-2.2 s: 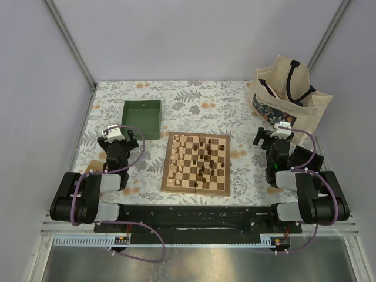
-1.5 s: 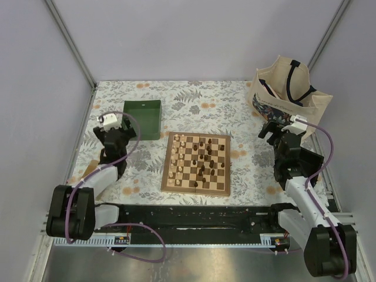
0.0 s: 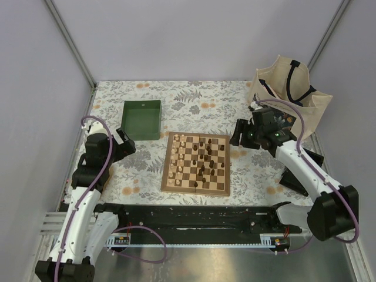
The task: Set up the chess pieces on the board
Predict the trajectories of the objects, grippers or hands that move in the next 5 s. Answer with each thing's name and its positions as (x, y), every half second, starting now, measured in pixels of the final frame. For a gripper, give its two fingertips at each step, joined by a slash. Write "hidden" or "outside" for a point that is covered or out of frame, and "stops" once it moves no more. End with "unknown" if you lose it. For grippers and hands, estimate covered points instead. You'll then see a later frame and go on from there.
dark chess rook: (222, 147) (222, 147) (222, 147) (222, 147) (223, 147) (222, 145) (221, 140) (221, 140) (221, 140) (221, 140) hidden
robot's right gripper: (230, 142)/(242, 144) (217, 146)/(229, 146) (219, 144)/(227, 145) (221, 144)/(225, 144) (221, 146)/(226, 146) (223, 145)/(225, 145) (220, 138)/(222, 138) (221, 139)/(223, 139) (219, 139)/(225, 138) (216, 134)/(227, 133) (213, 145)/(222, 144)

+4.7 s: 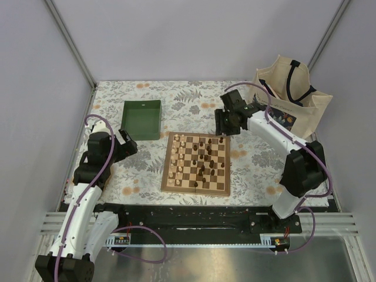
dark chess knight: (210, 152) (210, 152) (210, 152) (210, 152) (212, 150) (218, 146) (221, 145) (221, 146) (221, 146) (221, 146) hidden
robot's right gripper: (216, 135)/(226, 134) (209, 148)/(218, 147) (208, 151)/(216, 150) (208, 151)/(215, 150) (211, 149)/(213, 149) (219, 145)/(221, 145) (222, 143)/(224, 143) (221, 144)/(223, 144) (219, 145)/(225, 145) (218, 140)/(228, 139) (211, 151)/(221, 150)

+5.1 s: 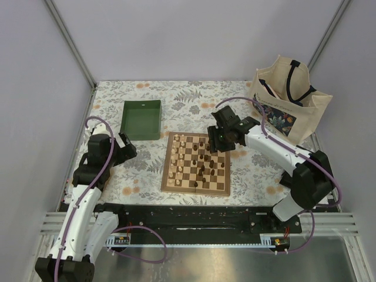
dark chess bishop: (213, 172) (213, 172) (213, 172) (213, 172) (213, 172) (213, 172) (213, 172) (213, 172) (219, 167) (228, 150) (223, 152)
robot's right gripper: (211, 152)/(221, 151) (206, 148)/(215, 148) (205, 153)/(214, 152) (211, 162)/(220, 161) (210, 170)/(218, 169) (211, 172)/(218, 171) (210, 170)/(216, 170) (212, 170)/(214, 170) (219, 165)/(221, 165) (228, 149)/(231, 149) (223, 150)/(225, 150)

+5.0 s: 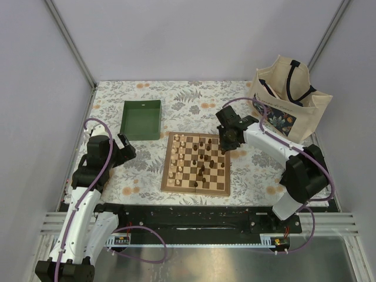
dark chess pawn: (223, 165) (223, 165) (223, 165) (223, 165) (223, 165) (223, 165) (223, 165) (222, 163) (214, 138) (211, 138) (218, 146)
robot's right gripper: (223, 150)/(225, 150) (221, 150)/(223, 150) (221, 151)/(223, 151) (219, 151)/(225, 150) (221, 143)/(229, 143) (223, 159)/(230, 159) (221, 162)/(226, 162) (222, 163)/(224, 163) (213, 134)/(215, 134) (211, 139)/(213, 139) (218, 142)/(220, 142)

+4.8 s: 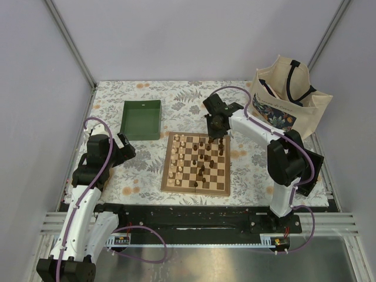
dark chess pawn: (212, 139) (224, 155) (217, 183) (213, 186) stops
robot's right gripper: (212, 138)/(214, 138) (225, 154)/(227, 154) (216, 182)/(218, 182) (213, 184)/(215, 183) (210, 184)/(216, 183) (211, 174)/(220, 172) (210, 162)/(217, 161) (207, 162)/(217, 160) (208, 160)/(215, 159) (209, 161)/(216, 160) (212, 160)/(215, 160)

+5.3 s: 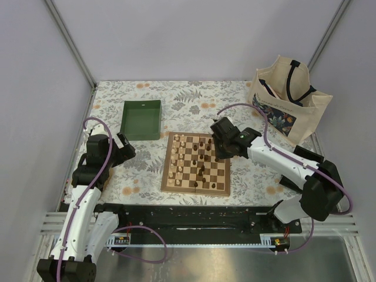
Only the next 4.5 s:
tall dark chess piece: (217, 157) (220, 162) (220, 165) (215, 167) (212, 166) (212, 166) (212, 166) hidden hidden hidden
robot's right gripper: (217, 156)/(220, 156) (222, 162)/(225, 161) (218, 162)/(221, 162) (214, 165)/(217, 164) (211, 164)/(215, 163) (209, 163)/(216, 162) (203, 160)/(211, 158) (197, 169)/(206, 167) stops

